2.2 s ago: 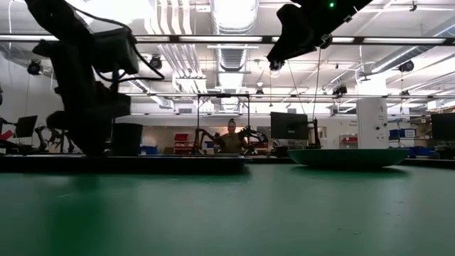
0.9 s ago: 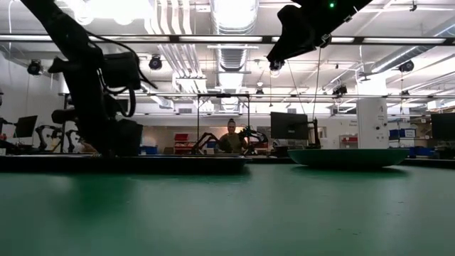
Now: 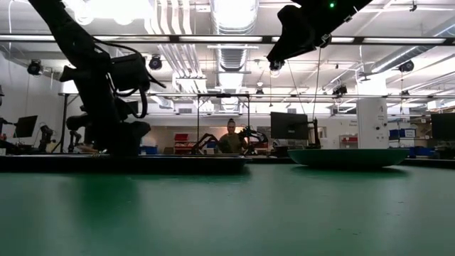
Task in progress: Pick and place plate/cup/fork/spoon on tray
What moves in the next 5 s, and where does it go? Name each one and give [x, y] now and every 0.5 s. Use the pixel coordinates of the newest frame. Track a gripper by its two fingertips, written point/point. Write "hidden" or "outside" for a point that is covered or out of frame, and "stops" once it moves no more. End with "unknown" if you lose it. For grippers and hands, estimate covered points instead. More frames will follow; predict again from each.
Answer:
left gripper: [116, 161]/[124, 159] [117, 161]/[125, 159] [120, 161]/[128, 159] [121, 161]/[129, 159] [123, 156]/[132, 154] [128, 146]/[136, 143] [127, 157]/[137, 155] [126, 160]/[137, 159] [129, 151]/[139, 150] [145, 104]/[151, 102] [151, 64]/[154, 61]
right gripper: [267, 58]/[271, 62] [267, 58]/[272, 63] [268, 59]/[272, 64] [268, 60]/[272, 64] [268, 60]/[272, 64] [268, 60]/[272, 64] [268, 60]/[272, 64] [268, 60]/[272, 64] [267, 60]/[272, 65] [264, 62]/[272, 69] [258, 69]/[268, 78]

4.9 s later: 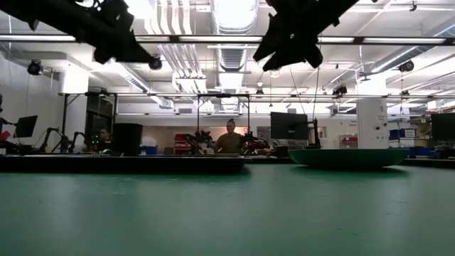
green plate: [348, 158] [348, 158] [348, 158] [350, 158] [331, 147] [298, 129] [264, 110] [227, 110] [198, 123] [183, 136] [177, 144]
right gripper: [254, 60]/[264, 70] [274, 105]/[284, 106] [285, 139]/[296, 135] [290, 157]/[301, 150] [280, 148]/[288, 140] [259, 125]/[266, 118] [238, 102]/[243, 96] [209, 101]/[214, 94] [187, 125]/[191, 117] [178, 140]/[182, 132] [174, 147]/[178, 140]

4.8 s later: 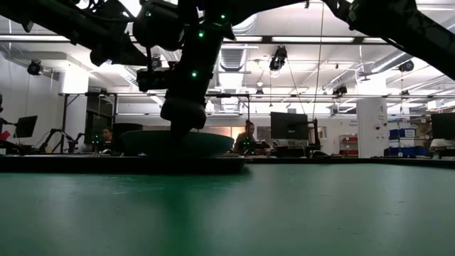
green plate: [177, 144] [176, 144] [178, 150] stops
left gripper: [150, 66]/[153, 63] [150, 66]/[153, 63] [150, 66]/[153, 63] [150, 66]/[152, 63] [149, 67]/[152, 64] [149, 66]/[151, 63] [149, 64]/[151, 60] [146, 51]/[148, 47] [127, 32]/[129, 27] [112, 28]/[113, 23] [117, 46]/[117, 40]
right gripper: [175, 146]/[178, 139] [173, 149]/[176, 142] [173, 158]/[177, 151] [176, 150]/[181, 146] [181, 137]/[186, 136] [209, 105]/[214, 105] [265, 55]/[268, 52] [314, 30]/[316, 25] [342, 38]/[344, 33] [353, 53]/[356, 49] [351, 71]/[353, 67]

